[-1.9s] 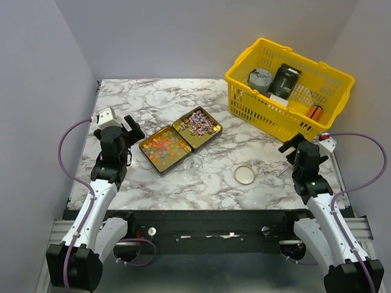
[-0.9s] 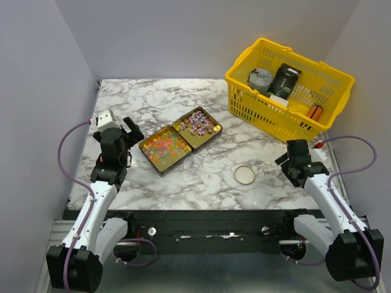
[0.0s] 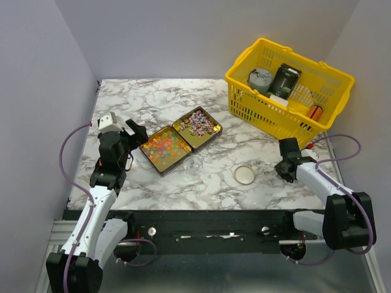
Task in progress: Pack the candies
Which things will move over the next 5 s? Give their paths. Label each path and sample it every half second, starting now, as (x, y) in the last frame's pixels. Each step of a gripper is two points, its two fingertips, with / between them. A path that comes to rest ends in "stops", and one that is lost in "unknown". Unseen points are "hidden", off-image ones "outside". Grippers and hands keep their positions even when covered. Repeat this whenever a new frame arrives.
metal scoop: (292, 161) (274, 150) (227, 148) (212, 147) (206, 148) (209, 146) (211, 146) (211, 144) (210, 139) (207, 130) (195, 132)
robot's left gripper: (126, 134)/(144, 126) (139, 129)/(157, 125) (168, 125)/(182, 126) (189, 127)/(200, 132) (197, 135)/(198, 135) (201, 134)/(201, 134) (202, 136)/(202, 136) (200, 135)/(200, 135) (201, 135)/(201, 135) (193, 126)/(203, 123) (170, 105)/(186, 103)
robot's right gripper: (281, 173)/(281, 173) (263, 165)/(263, 165) (229, 170)/(229, 170) (211, 168)/(211, 168) (218, 166)/(218, 166) (222, 164)/(223, 163) (217, 158)/(222, 153) (219, 159)/(220, 158) (219, 157)/(219, 157) (212, 145)/(212, 145) (193, 142)/(193, 142)

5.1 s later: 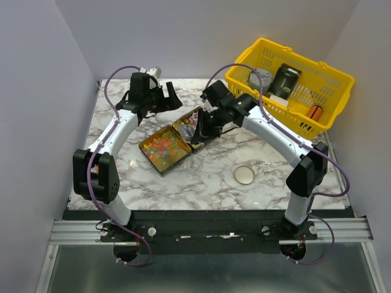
metal scoop: (192, 133) (200, 136) (200, 139) (201, 141) (205, 147) (209, 153) (210, 153) (211, 151) (214, 147) (216, 142) (217, 139)
gold tin of swirl lollipops: (197, 129) (197, 129) (197, 129) (200, 132) (204, 137) (208, 142) (210, 143) (211, 143) (213, 142) (214, 142) (216, 139)
robot's left gripper: (165, 106)/(181, 103) (168, 106)/(183, 104) (177, 106)/(191, 105) (186, 121)/(197, 121) (186, 121)/(200, 122) (188, 126)/(196, 127) (191, 122)/(201, 125) (196, 130)/(198, 130) (199, 130)/(199, 130) stops
robot's right gripper: (193, 143)/(193, 143) (201, 144)/(201, 144) (201, 145)/(201, 145) (202, 148)/(202, 148) (208, 155)/(208, 155) (214, 161)/(214, 161) (215, 161)/(215, 161) (215, 161)/(215, 161) (218, 157)/(218, 157) (215, 150)/(215, 150) (214, 145)/(214, 145)

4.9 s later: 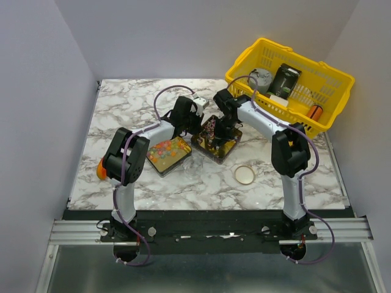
metal scoop: (217, 140) (218, 135) (217, 133) (218, 132) (221, 134) (223, 134) (228, 133) (235, 141) (240, 147) (232, 159) (219, 168)
robot's left gripper: (201, 129)/(201, 129) (202, 129)/(202, 129) (202, 129)/(202, 129) (202, 128)/(202, 128) (203, 128)/(203, 128) (203, 127)/(203, 127) (198, 124)/(206, 125) (189, 111)/(206, 113) (173, 123)/(192, 123) (155, 136)/(175, 134) (149, 140)/(169, 137)
robot's right gripper: (214, 148)/(214, 148) (216, 142)/(216, 142) (217, 143)/(217, 143) (219, 144)/(219, 144) (226, 150)/(226, 150) (228, 148)/(228, 148) (232, 147)/(232, 147) (244, 160)/(244, 160) (248, 168)/(248, 168) (242, 178)/(242, 178) (229, 187)/(229, 187)

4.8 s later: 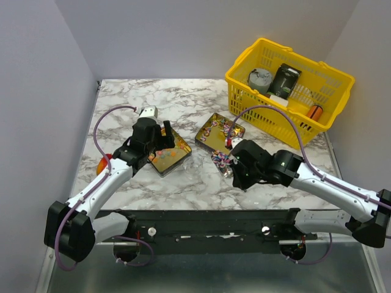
metal scoop: (225, 167) (211, 171) (201, 175) (199, 178) (200, 178) (200, 176) (199, 176) (198, 176) (196, 176) (194, 174) (199, 168)
robot's left gripper: (153, 139)/(173, 137) (146, 144)/(166, 141) stops
robot's right gripper: (235, 183)/(235, 183) (223, 188)/(223, 188) (211, 188)/(211, 188) (211, 193)/(211, 193) (211, 193)/(211, 193) (210, 191)/(210, 191) (208, 188)/(208, 188) (207, 189)/(207, 189) (203, 186)/(203, 186) (199, 185)/(199, 185) (202, 181)/(202, 181)

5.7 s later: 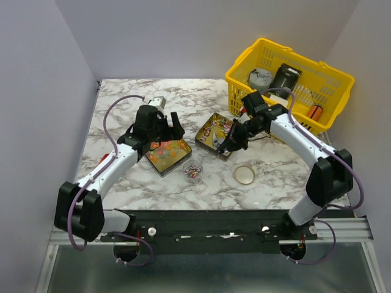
metal scoop: (219, 144) (214, 137) (212, 133) (211, 131) (212, 132) (213, 131) (215, 131) (221, 133) (224, 134) (227, 136) (229, 138)
robot's left gripper: (166, 132)/(184, 131) (185, 126)/(201, 127) (189, 128)/(201, 129) (189, 130)/(203, 133) (192, 133)/(203, 136) (197, 137)/(201, 138) (198, 136)/(199, 136) (198, 136)/(198, 136) (199, 136)/(199, 136) stops
robot's right gripper: (218, 152)/(218, 152) (211, 146)/(211, 146) (209, 141)/(209, 141) (206, 137)/(206, 137) (208, 139)/(208, 139) (208, 137)/(208, 137) (211, 137)/(211, 137) (219, 138)/(219, 138) (220, 139)/(220, 139) (224, 143)/(224, 143) (225, 145)/(225, 145)

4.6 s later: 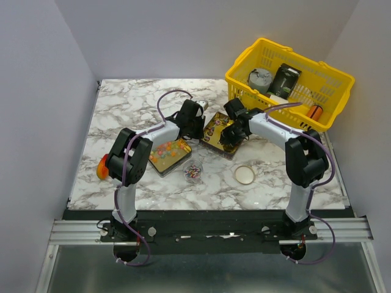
metal scoop: (227, 137) (229, 139) (231, 140) (232, 138) (231, 132) (229, 136) (217, 164) (207, 175) (200, 180) (197, 184) (196, 182)
robot's left gripper: (202, 135)/(202, 135) (202, 135)/(202, 135) (202, 135)/(202, 135) (200, 135)/(202, 135) (190, 133)/(204, 135) (181, 118)/(200, 121) (163, 127)/(183, 129) (160, 128)/(180, 129) stops
robot's right gripper: (224, 144)/(224, 144) (226, 145)/(226, 145) (230, 148)/(230, 148) (234, 147)/(234, 147) (234, 142)/(234, 142) (234, 153)/(234, 153) (226, 178)/(226, 178) (217, 191)/(217, 191) (210, 195)/(210, 195) (204, 196)/(204, 196) (201, 195)/(201, 195)

